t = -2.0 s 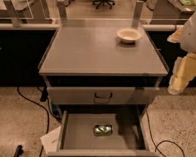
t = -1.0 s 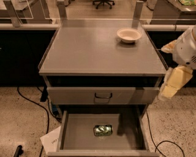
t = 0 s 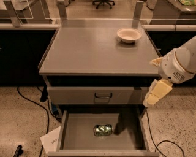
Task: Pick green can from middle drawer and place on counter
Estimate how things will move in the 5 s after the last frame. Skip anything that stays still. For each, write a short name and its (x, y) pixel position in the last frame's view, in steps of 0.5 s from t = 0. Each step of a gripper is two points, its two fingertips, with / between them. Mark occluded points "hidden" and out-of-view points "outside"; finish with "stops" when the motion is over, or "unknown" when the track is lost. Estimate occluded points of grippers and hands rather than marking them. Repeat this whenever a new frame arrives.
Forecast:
robot gripper with yellow fingers: (146, 105)/(150, 63) (139, 112)/(145, 70) (128, 122)/(136, 84) (121, 127)/(129, 92) (118, 132)/(127, 98) (113, 139)/(123, 107) (107, 144)/(117, 113) (106, 143)/(117, 114) (105, 143)/(118, 115) (102, 140)/(115, 114) (100, 139)/(111, 113)

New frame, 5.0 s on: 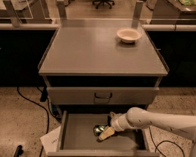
green can: (103, 130) (103, 130) (103, 130) (102, 131) (101, 131) (101, 132) (100, 132) (101, 130) (102, 128) (102, 123) (102, 120)
robot gripper with yellow fingers: (100, 139)/(111, 113) (97, 139)/(107, 114) (96, 142)/(105, 117) (96, 139)/(103, 120) (95, 136)/(101, 123) (95, 134)/(100, 124) (95, 134)/(100, 124) (95, 133)/(101, 123) (97, 132)/(104, 121) (96, 129)/(104, 117) (97, 126)/(104, 114)

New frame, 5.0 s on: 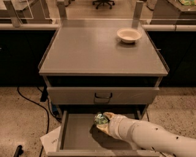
green can: (102, 120) (101, 118) (96, 104) (91, 92) (90, 92) (95, 77) (103, 60) (107, 52) (101, 46) (94, 46) (92, 47)
robot gripper with yellow fingers: (97, 126)/(104, 114) (96, 124)/(104, 111) (91, 111)/(98, 96) (86, 100)/(94, 83) (85, 100)/(92, 83) (89, 85)/(98, 67) (98, 69)/(107, 50) (102, 61)/(110, 43) (97, 55)/(104, 37) (91, 55)/(95, 39) (89, 55)/(92, 39)

